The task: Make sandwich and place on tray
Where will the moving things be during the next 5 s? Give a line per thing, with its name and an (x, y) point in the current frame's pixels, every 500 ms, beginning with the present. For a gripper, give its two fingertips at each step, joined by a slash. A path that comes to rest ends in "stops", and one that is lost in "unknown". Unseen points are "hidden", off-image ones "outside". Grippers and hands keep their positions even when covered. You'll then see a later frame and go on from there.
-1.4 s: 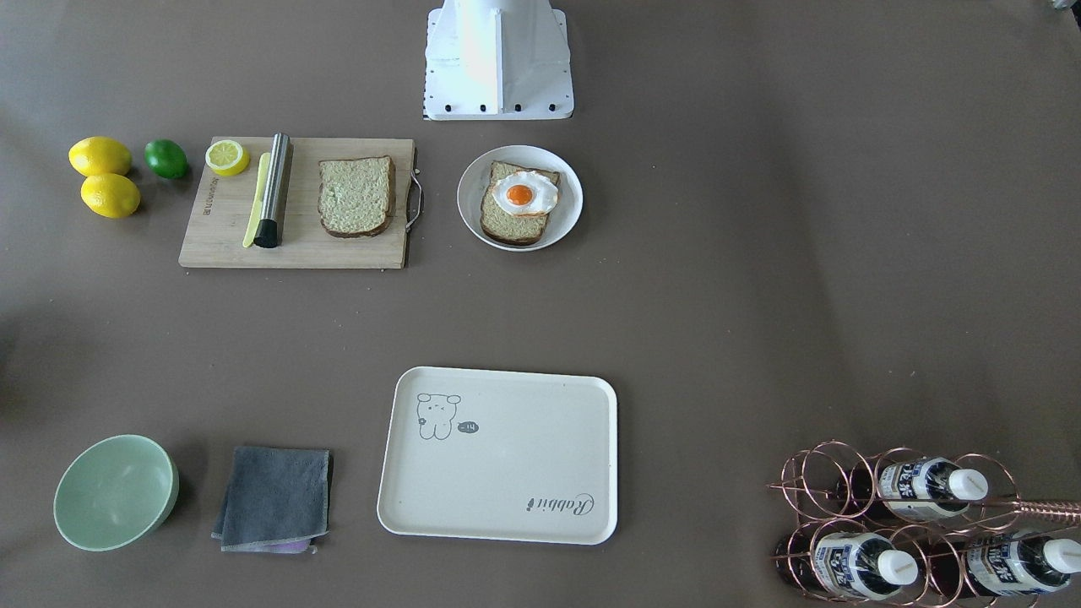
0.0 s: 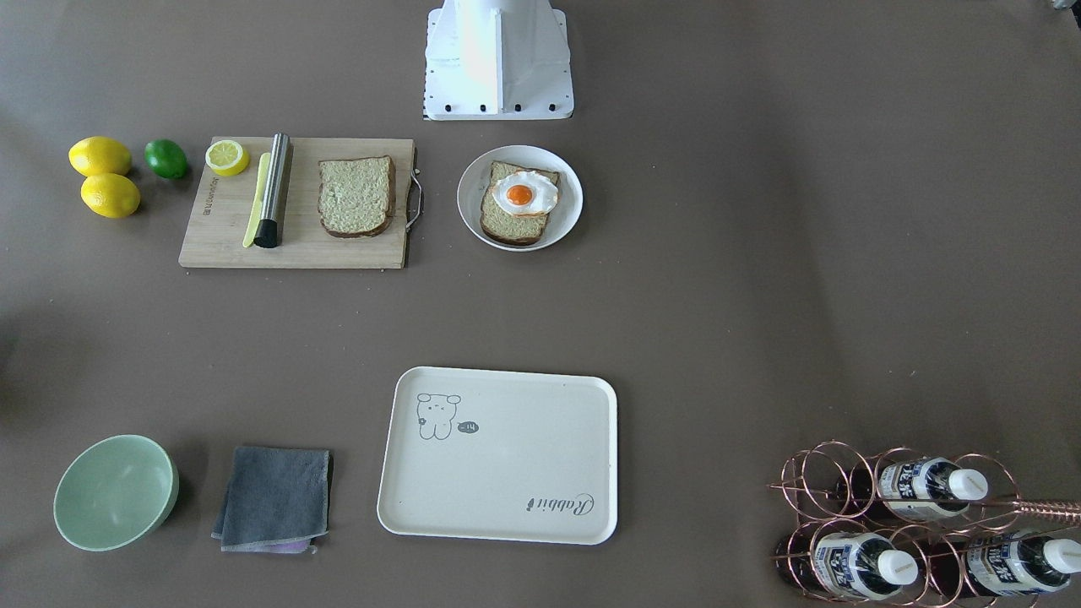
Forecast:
robot's left gripper: outside outside outside outside (1045, 305)/(986, 278) (898, 322)/(840, 291) (788, 298)/(727, 279) (727, 275)/(661, 260) (719, 273)/(652, 258) stops
robot's right gripper: outside outside outside outside outside (41, 249)/outside (185, 242)/(119, 247) (277, 204)/(221, 207) (314, 181)/(263, 187) (327, 172)/(283, 178) (337, 164)/(301, 169)

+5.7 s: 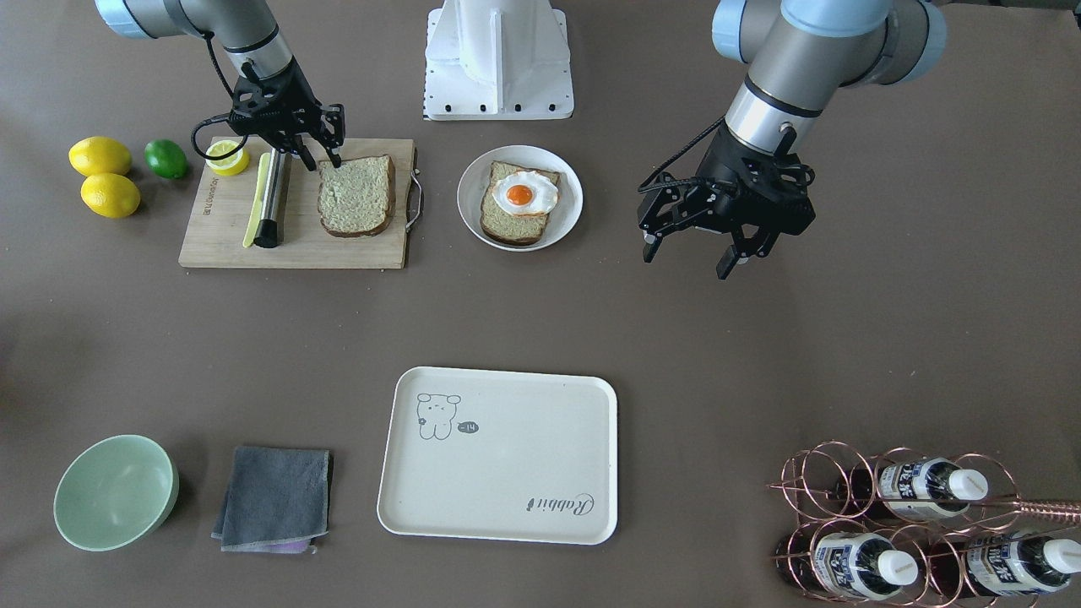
plain bread slice: (356, 196) (358, 197) (359, 198) (371, 197) (429, 192) (507, 194) (520, 193) stops
robot's left gripper: (718, 274)/(651, 257) (718, 273)/(651, 257) (719, 274)/(652, 258) (722, 275)/(655, 258) (726, 276)/(659, 259) (727, 278)/(660, 261) (726, 279)/(659, 262) (725, 279)/(658, 262) (723, 278)/(656, 261) (709, 268)/(644, 254) (653, 235)/(595, 227)
robot's right gripper: (340, 166)/(314, 170) (336, 169)/(332, 169) (336, 163)/(332, 164) (360, 152)/(356, 153) (445, 148)/(441, 149) (495, 151)/(492, 152) (500, 151)/(497, 152) (499, 150)/(493, 150) (492, 167)/(454, 170) (369, 229)/(307, 228) (103, 314)/(18, 323)

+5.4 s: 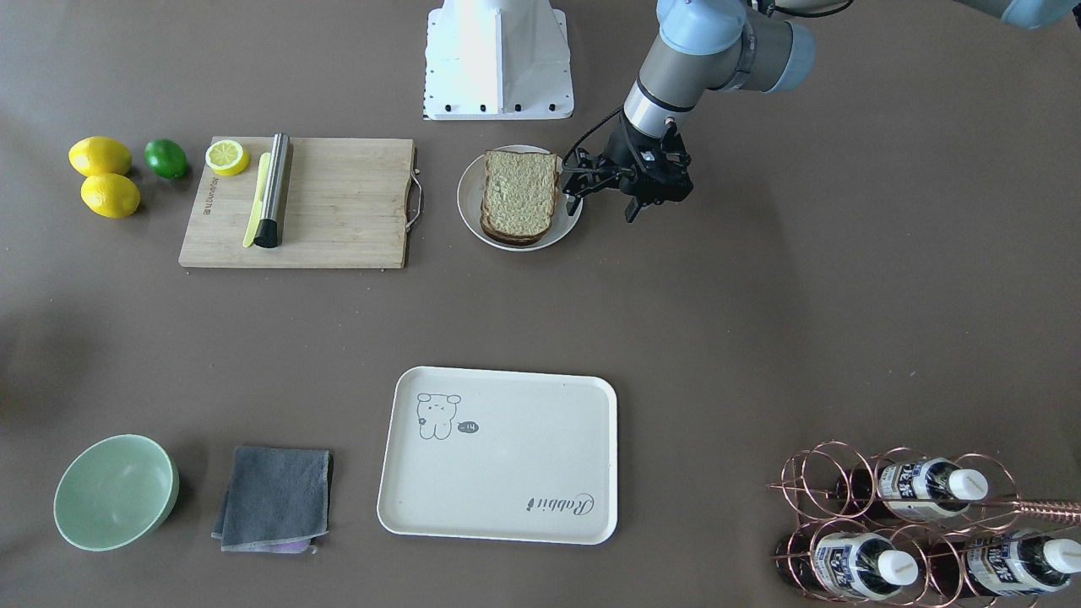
plain bread slice: (520, 194) (520, 194) (521, 195) (520, 210) (514, 262) (508, 314) (500, 380) (493, 435) (492, 446) (492, 457) (492, 461)
round white plate: (520, 198) (520, 198) (521, 198) (521, 213) (516, 260) (511, 307) (504, 370) (498, 423) (497, 434) (497, 445) (497, 449)
egg-topped bread slice: (519, 203) (519, 203) (520, 204) (520, 218) (515, 267) (509, 316) (501, 380) (495, 433) (495, 443) (495, 454) (495, 458)
robot's left gripper: (626, 218)/(573, 211) (617, 217)/(569, 209) (599, 212)/(568, 206) (584, 211)/(576, 210) (580, 218)/(578, 218) (583, 284)/(581, 283) (577, 382)/(575, 382) (572, 438)/(570, 438) (587, 452)/(566, 447) (640, 425)/(579, 406) (734, 331)/(671, 314)

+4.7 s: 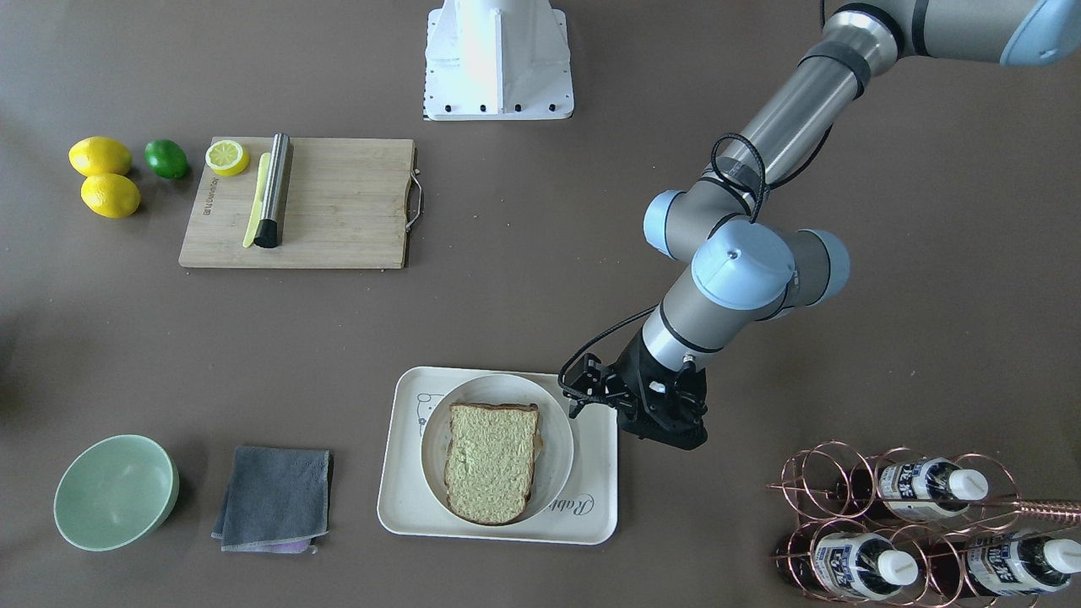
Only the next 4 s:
robot's left gripper: (663, 394)/(602, 376) (797, 305)/(733, 288) (1024, 276)/(951, 255) outside outside outside outside outside outside

